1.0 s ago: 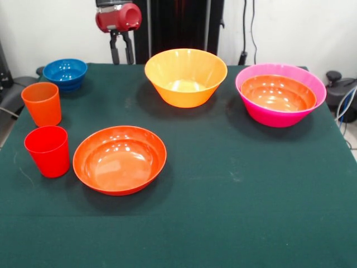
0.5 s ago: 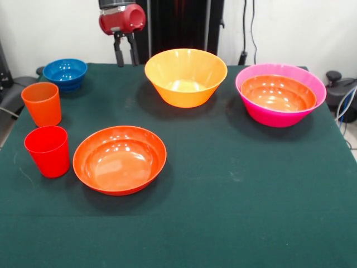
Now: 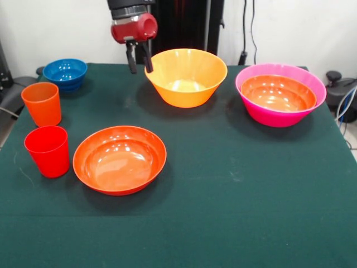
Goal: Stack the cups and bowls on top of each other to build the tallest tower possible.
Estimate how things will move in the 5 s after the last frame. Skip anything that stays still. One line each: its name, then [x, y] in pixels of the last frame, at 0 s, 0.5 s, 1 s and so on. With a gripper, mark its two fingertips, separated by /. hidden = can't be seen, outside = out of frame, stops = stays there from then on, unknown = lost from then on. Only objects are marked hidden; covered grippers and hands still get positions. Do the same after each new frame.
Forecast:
gripper: [148, 72]/[137, 73] [161, 83]/[149, 84] [167, 90]/[155, 91] [163, 98]/[163, 98] [160, 96]/[160, 96] [158, 91]/[145, 92] [125, 73]/[112, 73] [131, 71]/[120, 69] [139, 83]/[132, 82] [143, 83]/[140, 81] [173, 65]/[172, 62]

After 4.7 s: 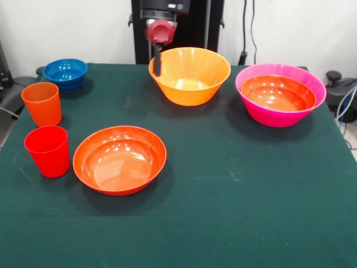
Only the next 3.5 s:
gripper: [160, 74]/[158, 72] [188, 55]/[187, 52] [196, 54]/[196, 51] [200, 57]/[199, 54] [204, 59]/[204, 56] [205, 56]/[204, 53] [211, 52]/[210, 49] [222, 52]/[221, 48]

